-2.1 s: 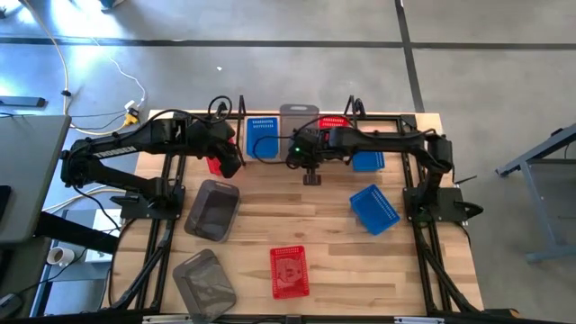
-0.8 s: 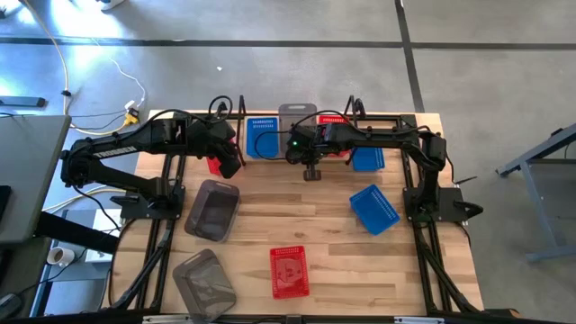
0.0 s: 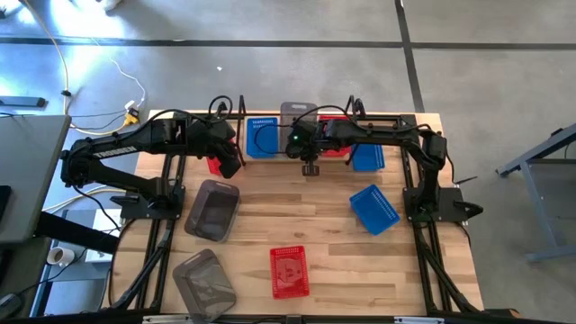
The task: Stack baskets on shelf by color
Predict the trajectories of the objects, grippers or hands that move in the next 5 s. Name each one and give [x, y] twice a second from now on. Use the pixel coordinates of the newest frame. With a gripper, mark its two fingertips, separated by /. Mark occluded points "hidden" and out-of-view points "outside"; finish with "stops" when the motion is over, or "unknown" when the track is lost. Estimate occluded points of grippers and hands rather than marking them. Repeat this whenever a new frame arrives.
red perforated basket: [222, 153] [222, 153] [222, 153] [222, 153] [222, 153] [222, 153] [222, 153] [222, 153] [222, 154] [220, 152] [217, 140]
robot's left gripper: [236, 146]/[239, 150] [236, 145]/[239, 150] [236, 146]/[239, 151] [220, 148]/[224, 153] [207, 151]/[212, 153] [199, 152]/[205, 152] [204, 153]/[209, 152] [205, 156]/[210, 155] [204, 161]/[209, 160] [205, 158]/[205, 158] [203, 146]/[203, 146]
robot's right gripper: [300, 153]/[300, 152] [300, 154]/[300, 149] [299, 157]/[299, 152] [297, 148]/[298, 142] [303, 130]/[304, 124] [310, 122]/[311, 116] [313, 120]/[313, 114] [313, 121]/[313, 115] [313, 123]/[313, 118] [313, 123]/[313, 118] [310, 132]/[310, 126]

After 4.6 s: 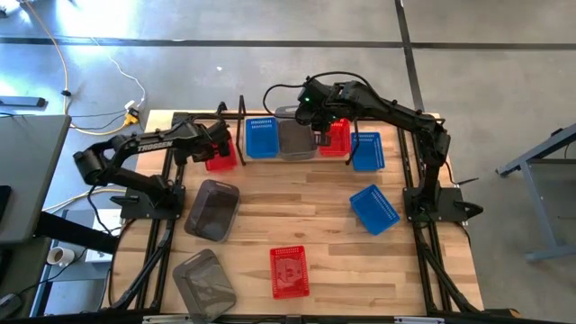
red perforated basket: [220, 151] [216, 137] [212, 123] [216, 116] [232, 120] [242, 116] [251, 113] [260, 115] [268, 122] [271, 123] [274, 120]
robot's left gripper: [205, 156]/[205, 156] [202, 144]/[203, 144] [198, 130]/[198, 130] [200, 112]/[200, 112] [220, 120]/[220, 120] [233, 123]/[233, 123] [242, 111]/[242, 111] [246, 114]/[246, 114] [253, 123]/[253, 123] [257, 124]/[257, 124] [260, 122]/[260, 122]
robot's right gripper: [313, 124]/[314, 118] [308, 136]/[308, 131] [298, 160]/[297, 155] [292, 177]/[291, 171] [296, 178]/[295, 171] [285, 148]/[286, 142] [279, 128]/[282, 123] [270, 154]/[269, 147] [273, 157]/[273, 150] [274, 156]/[274, 150] [280, 154]/[280, 147]

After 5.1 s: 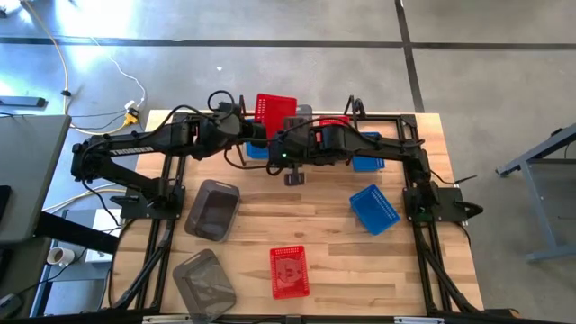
red perforated basket: [275, 120] [276, 118] [286, 118] [296, 118] [308, 112] [322, 114] [329, 120] [334, 121] [334, 125] [334, 129] [334, 131]
robot's left gripper: [260, 122]/[260, 122] [262, 121]/[262, 121] [262, 123]/[266, 124] [256, 115]/[262, 118] [250, 110]/[256, 114] stops
robot's right gripper: [281, 152]/[281, 145] [285, 145]/[285, 145] [287, 144]/[287, 144] [299, 144]/[299, 144] [314, 137]/[314, 137] [322, 139]/[322, 139] [335, 141]/[335, 141] [341, 141]/[341, 141] [342, 142]/[342, 142] stops

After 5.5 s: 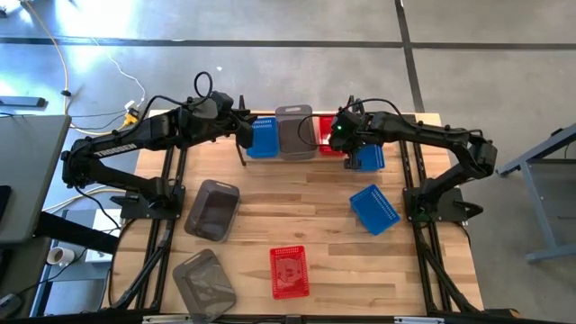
robot's left gripper: [250, 111]/[257, 115] [251, 111]/[257, 115] [250, 125]/[255, 131] [229, 164]/[231, 172] [205, 203]/[203, 211] [196, 222]/[194, 231] [192, 230]/[190, 239] [187, 206]/[192, 213] [185, 199]/[192, 203] [191, 198]/[198, 202] [192, 195]/[199, 199]
robot's right gripper: [342, 146]/[342, 143] [341, 144]/[341, 139] [340, 148]/[341, 143] [335, 156]/[337, 151] [329, 162]/[332, 157] stops

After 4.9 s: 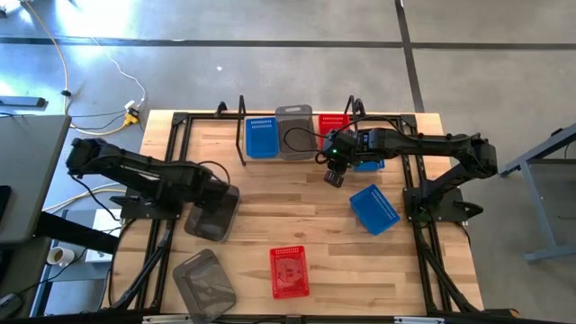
translucent gray basket: [212, 211] [212, 211] [209, 213] [224, 200] [244, 184] [256, 176] [265, 173] [271, 176] [274, 177] stops
robot's left gripper: [192, 196]/[199, 200] [195, 197]/[201, 202] [198, 199]/[199, 200] [209, 189]/[209, 189] [227, 172]/[227, 172] [237, 163]/[237, 163] [248, 159]/[248, 159] [255, 166]/[255, 166] [256, 167]/[256, 167] stops
robot's right gripper: [327, 164]/[329, 159] [328, 164]/[330, 159] [328, 165]/[330, 159] [323, 172]/[324, 166] [300, 192]/[299, 186] [286, 201]/[285, 193] [285, 189]/[283, 181] [283, 214]/[281, 207] [276, 222]/[274, 216] [276, 216]/[275, 210] [276, 208]/[274, 202]

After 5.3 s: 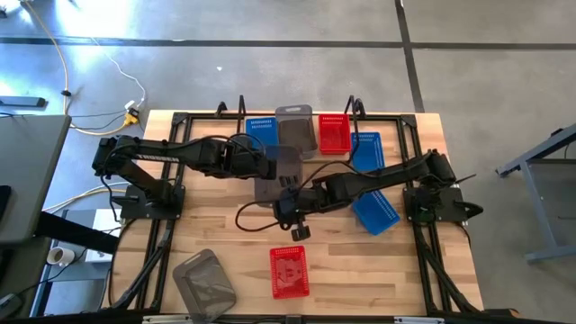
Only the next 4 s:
translucent gray basket: [278, 176] [281, 175] [284, 174] [289, 171] [295, 164] [298, 137] [296, 122] stops
robot's left gripper: [259, 166]/[259, 166] [260, 168]/[260, 168] [266, 168]/[266, 168] [264, 169]/[270, 170] [263, 158]/[269, 159] [257, 141]/[263, 144] [254, 136]/[260, 140] [251, 134]/[256, 140] [246, 126]/[251, 131]
robot's right gripper: [278, 214]/[277, 208] [283, 212]/[282, 205] [288, 201]/[288, 201] [290, 202]/[290, 202] [294, 191]/[294, 191] [296, 168]/[296, 168] [299, 152]/[299, 152] [296, 149]/[296, 149] [297, 148]/[297, 148]

